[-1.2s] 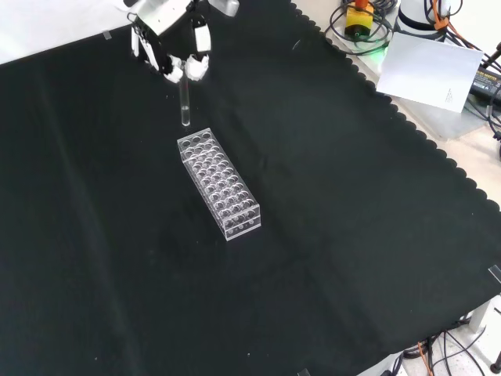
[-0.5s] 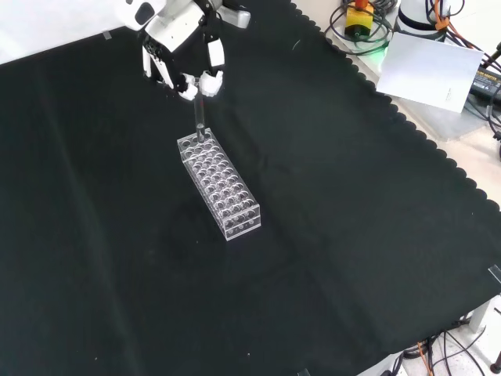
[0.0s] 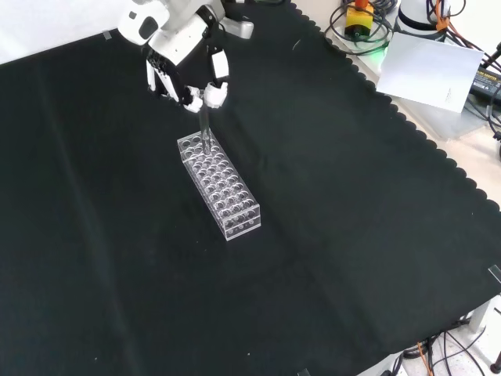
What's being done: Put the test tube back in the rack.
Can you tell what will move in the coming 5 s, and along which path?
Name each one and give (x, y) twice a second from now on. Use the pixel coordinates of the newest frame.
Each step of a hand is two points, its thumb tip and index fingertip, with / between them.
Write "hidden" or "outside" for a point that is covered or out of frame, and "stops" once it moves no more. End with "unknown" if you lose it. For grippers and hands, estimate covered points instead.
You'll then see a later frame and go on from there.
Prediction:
clear test tube: (204, 123) (206, 135) (207, 148) (215, 158) (220, 165) (223, 171) (224, 178) (223, 181) (219, 180) (218, 182) (221, 186)
white and black robot hand: (209, 97)/(198, 105) (211, 110)/(200, 118) (211, 123)/(201, 132) (218, 134)/(208, 144) (222, 141)/(213, 152) (224, 148)/(216, 159) (225, 155)/(216, 166) (223, 159)/(215, 170) (219, 157)/(211, 169) (219, 159)/(210, 171) (221, 163)/(212, 175)

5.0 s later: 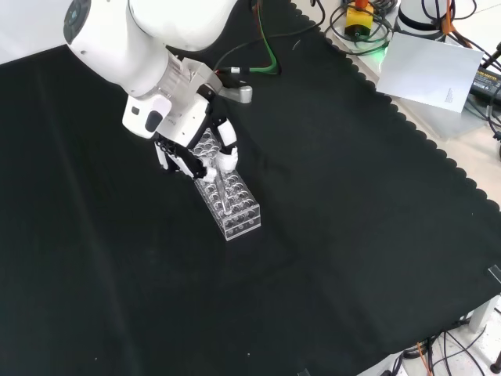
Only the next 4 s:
clear test tube: (221, 186) (222, 187) (223, 188) (224, 190) (224, 195) (224, 199) (228, 205) stops
white and black robot hand: (221, 163)/(212, 175) (223, 164)/(215, 175) (225, 166)/(217, 178) (225, 169)/(217, 181) (225, 176)/(217, 187) (224, 178)/(216, 190) (230, 186)/(222, 199) (232, 188)/(224, 201) (232, 184)/(201, 212)

